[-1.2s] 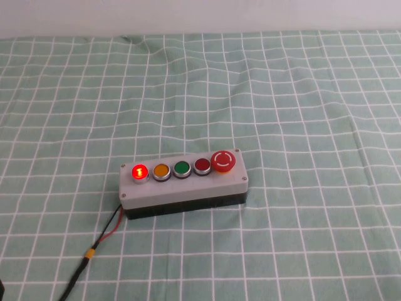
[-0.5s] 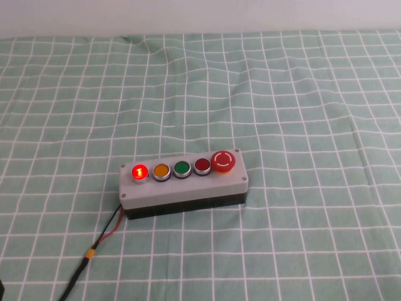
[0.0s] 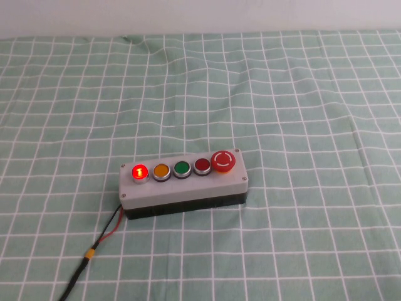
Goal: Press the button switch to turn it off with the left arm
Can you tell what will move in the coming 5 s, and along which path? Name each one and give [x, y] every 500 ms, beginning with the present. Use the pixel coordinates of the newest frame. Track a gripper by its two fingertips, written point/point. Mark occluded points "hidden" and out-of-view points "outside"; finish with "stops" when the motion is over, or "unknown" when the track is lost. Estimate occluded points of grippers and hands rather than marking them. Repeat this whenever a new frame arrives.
robot's left gripper: outside outside outside outside outside outside [48, 112]/[48, 112] [125, 150]/[125, 150] [135, 160]/[135, 160] [138, 162]/[138, 162] [135, 160]/[135, 160]

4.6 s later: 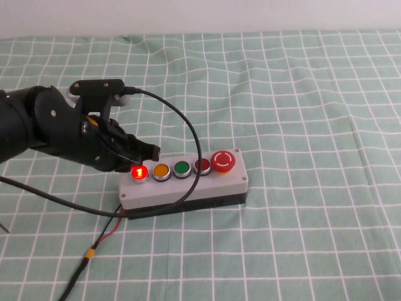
robot's left gripper: [139, 162]/[139, 162] [132, 148]/[132, 148] [127, 137]/[127, 137] [139, 163]/[139, 163] [141, 164]/[141, 164] [139, 166]/[139, 166] [93, 105]/[93, 105] outside outside outside outside

